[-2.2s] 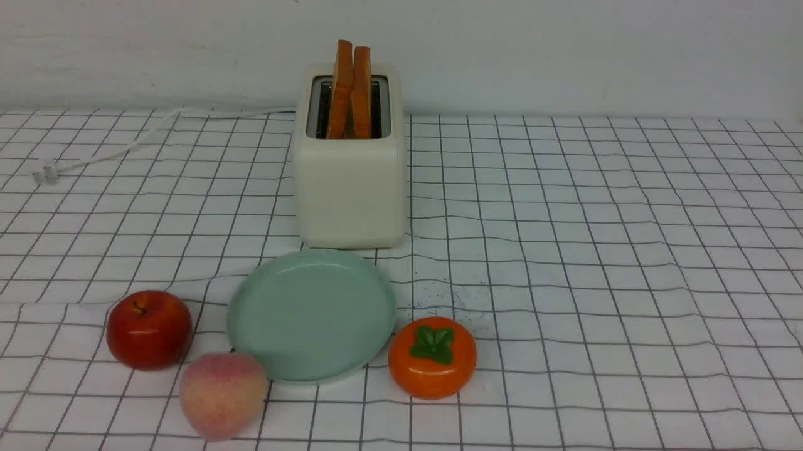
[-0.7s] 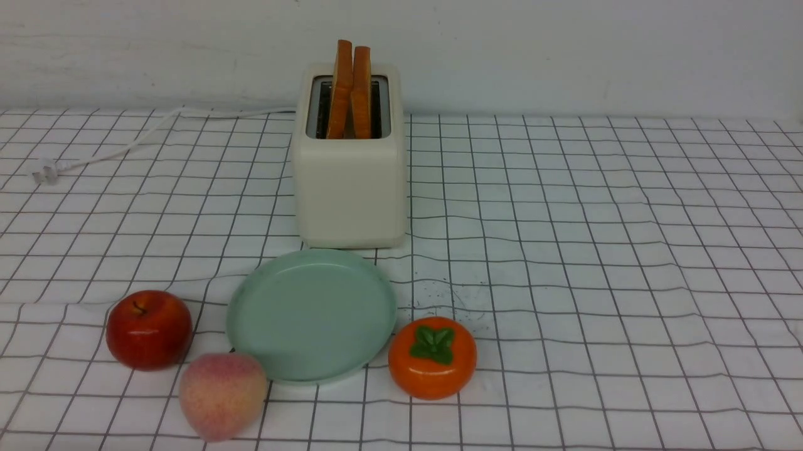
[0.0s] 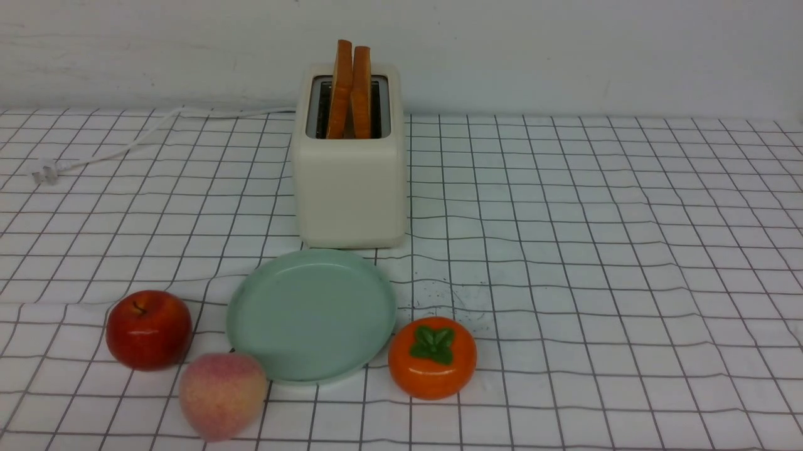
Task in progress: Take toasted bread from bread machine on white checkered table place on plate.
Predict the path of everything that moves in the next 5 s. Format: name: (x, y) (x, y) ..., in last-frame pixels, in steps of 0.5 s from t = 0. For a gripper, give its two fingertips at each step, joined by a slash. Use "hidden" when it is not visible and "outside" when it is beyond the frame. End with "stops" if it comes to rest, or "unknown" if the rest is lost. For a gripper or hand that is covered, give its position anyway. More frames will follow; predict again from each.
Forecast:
robot's left gripper: outside outside (66, 221)/(66, 221) (218, 77)/(218, 77) (300, 109)/(328, 116) (312, 98)/(348, 107) (311, 67)/(345, 75) (316, 79)/(350, 86) (319, 76)/(352, 82) (332, 61)/(332, 61) (330, 49)/(330, 49)

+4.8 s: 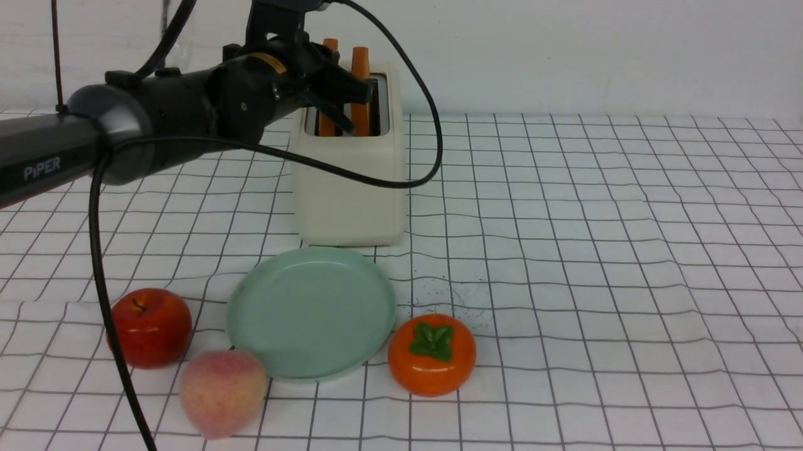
toasted bread slice: (327, 94) (324, 84) (317, 62) (301, 36) (298, 48) (278, 135) (252, 238) (266, 288) (279, 318) (292, 318) (299, 318)
pale green plate: (311, 314) (311, 314) (311, 314) (311, 314) (311, 314) (311, 314) (311, 314) (299, 314) (292, 314) stops
pink peach: (223, 395) (223, 395) (223, 395) (223, 395) (223, 395) (223, 395) (223, 395) (212, 392) (206, 391) stops
robot's left gripper: (331, 57)/(332, 57) (328, 41)/(329, 41) (321, 4)/(321, 5) outside outside outside (281, 185)/(281, 185) (323, 248)/(323, 248) (316, 281)/(336, 295) (297, 215)/(338, 233) (127, 132)/(127, 132)
robot's right gripper: outside outside outside outside outside outside outside outside outside outside (651, 262)/(652, 262)

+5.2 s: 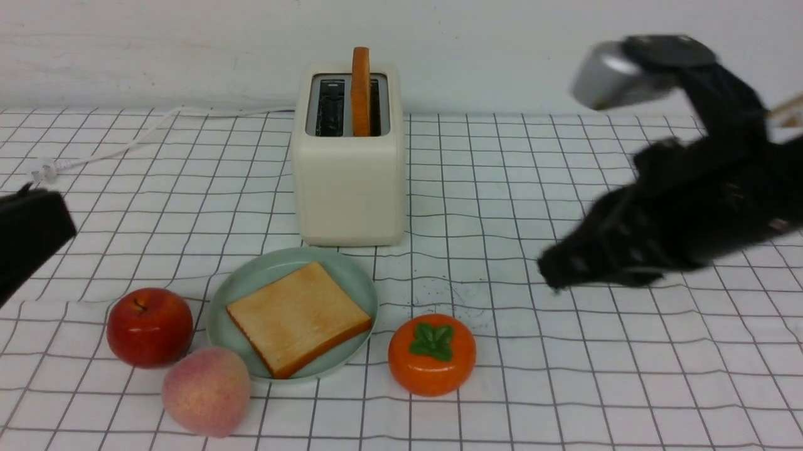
toasted bread slice: (360, 98) (361, 98) (361, 98) (357, 60) (341, 80) (309, 186) (282, 272) (276, 277) (289, 288) (302, 299) (311, 307)
robot's left gripper: (61, 206)/(61, 206) (45, 243)/(45, 243) (46, 243)/(46, 243) (48, 246)/(48, 246) (48, 247)/(48, 247) (93, 335)/(93, 335) (67, 421)/(67, 421) (53, 421)/(53, 421) (53, 421)/(54, 421) (41, 343)/(41, 343) outside
robot's right gripper: (527, 211)/(529, 211) (342, 72)/(380, 69) (339, 53)/(378, 53) (356, 38)/(366, 38) outside (382, 20)/(394, 21) (292, 159)/(301, 163) (305, 185)/(319, 193) (346, 198)/(388, 212) (522, 160)/(532, 159) outside

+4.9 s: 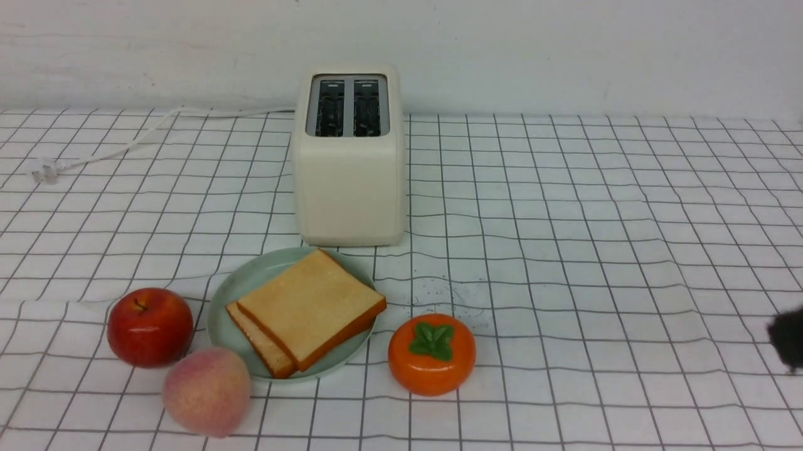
robot's left gripper: outside (62, 444)/(62, 444) outside outside outside outside outside outside outside stops
robot's right gripper: (740, 287)/(741, 287) outside outside outside outside outside outside stops

